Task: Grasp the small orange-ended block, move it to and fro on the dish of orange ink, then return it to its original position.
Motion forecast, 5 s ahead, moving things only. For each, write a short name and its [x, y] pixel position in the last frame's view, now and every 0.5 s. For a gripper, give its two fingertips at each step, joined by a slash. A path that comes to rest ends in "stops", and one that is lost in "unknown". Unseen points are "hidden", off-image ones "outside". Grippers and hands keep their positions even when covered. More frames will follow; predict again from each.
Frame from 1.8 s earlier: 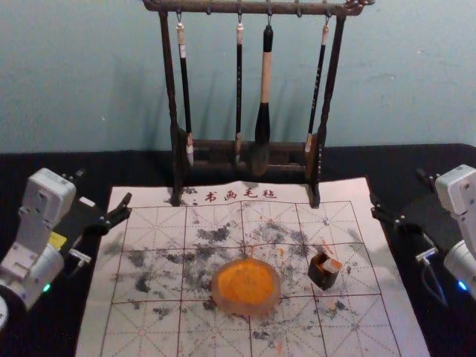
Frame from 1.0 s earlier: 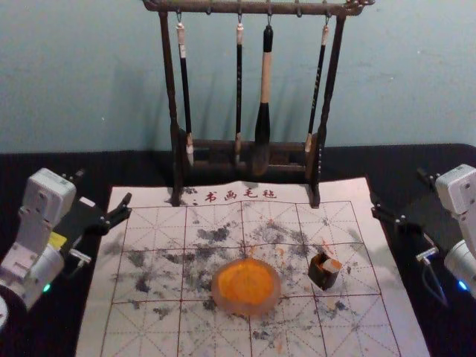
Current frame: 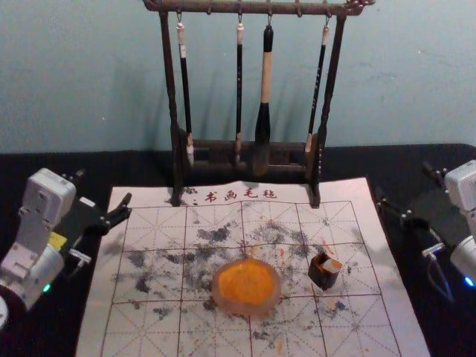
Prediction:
robot's right gripper: [380, 188]/[424, 164] [392, 198]/[436, 167] [374, 251]/[408, 208] [354, 267]/[382, 226] [342, 279]/[368, 238] [333, 285]/[357, 245] [329, 284]/[352, 243] [327, 279]/[351, 240] [327, 279]/[351, 240] [327, 278]/[350, 240] [331, 269]/[345, 247]

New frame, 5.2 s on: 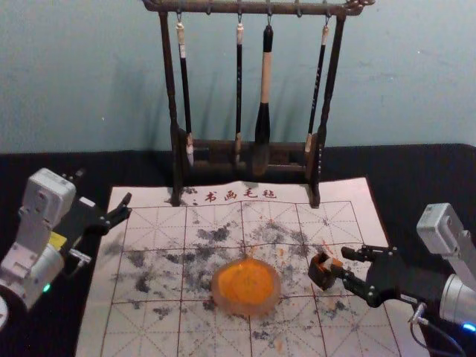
small orange-ended block: [328, 268] [330, 266] [330, 266] [329, 267] [328, 266] [329, 263] [333, 259] [333, 247] [318, 244] [296, 251] [273, 258]
robot's right gripper: [334, 265]/[343, 251] [339, 261]/[342, 257] [339, 261]/[342, 257] [339, 261]/[342, 257] [335, 263]/[338, 258] [338, 259]/[340, 255] [344, 253]/[347, 249] [347, 244]/[349, 239] [324, 238]/[326, 233] [294, 246]/[295, 241] [276, 251]/[277, 245]

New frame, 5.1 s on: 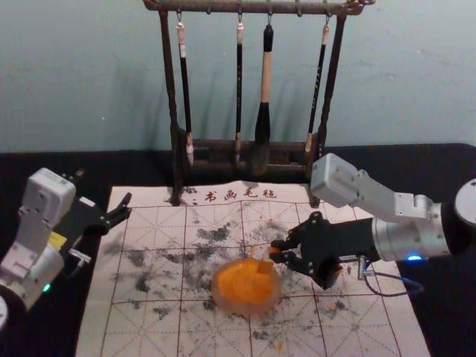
small orange-ended block: [269, 260] [260, 266] [251, 273] [245, 276] [245, 271] [256, 273] [259, 282] [254, 281] [258, 270] [267, 270] [264, 281]
robot's right gripper: [272, 252]/[273, 247] [257, 265]/[258, 260] [249, 271]/[249, 266] [245, 271]/[245, 265] [248, 266]/[248, 260] [260, 264]/[260, 259] [263, 278]/[263, 272] [256, 276]/[256, 270] [261, 261]/[261, 256] [271, 262]/[271, 256] [268, 279]/[268, 273]

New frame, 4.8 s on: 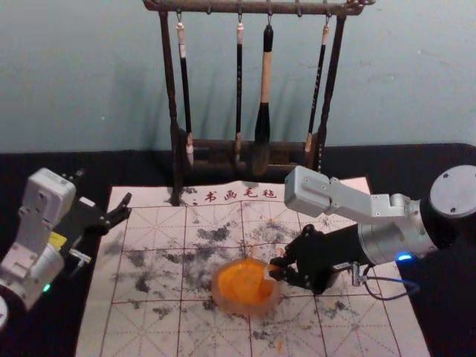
small orange-ended block: [269, 277] [257, 286] [251, 270] [261, 266] [266, 278] [255, 282] [246, 279] [251, 266] [263, 272] [260, 285] [254, 286]
robot's right gripper: [272, 271]/[272, 266] [260, 280]/[260, 274] [255, 264]/[255, 258] [263, 257]/[264, 251] [269, 273]/[269, 267] [259, 281]/[259, 275] [249, 272]/[249, 266] [253, 258]/[254, 252] [266, 267]/[266, 261] [262, 280]/[262, 274] [258, 279]/[258, 274]

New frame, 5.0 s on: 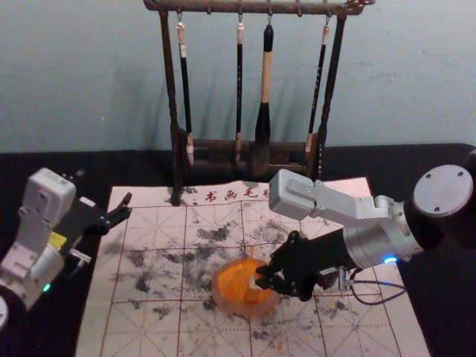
small orange-ended block: [254, 286] [260, 274] [273, 263] [298, 257] [323, 258] [336, 255] [340, 254] [338, 253] [333, 250] [334, 249] [334, 254]
robot's right gripper: [258, 279]/[258, 274] [262, 268]/[262, 263] [278, 256]/[278, 250] [305, 251]/[306, 246] [333, 251]/[334, 246] [346, 248]/[348, 243] [349, 246]/[351, 241] [345, 245]/[347, 240] [341, 242]/[343, 237] [342, 240]/[344, 236] [341, 246]/[343, 241]

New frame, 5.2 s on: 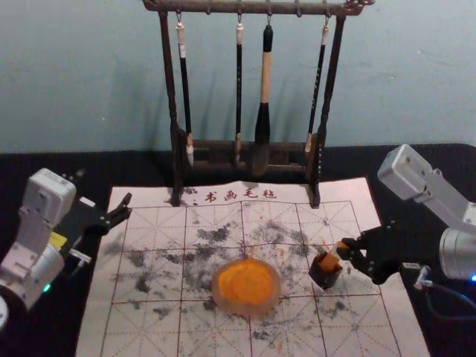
small orange-ended block: [333, 257] [332, 261] [330, 265] stops
robot's right gripper: [341, 248]/[343, 244] [339, 255]/[341, 251] [336, 261]/[338, 256] [335, 262]/[337, 258] [335, 263]/[337, 259] [335, 264]/[338, 259] [335, 264]/[338, 259] [332, 269]/[338, 256] [327, 278]/[342, 247] [325, 280]/[345, 240] [328, 224]/[359, 186]

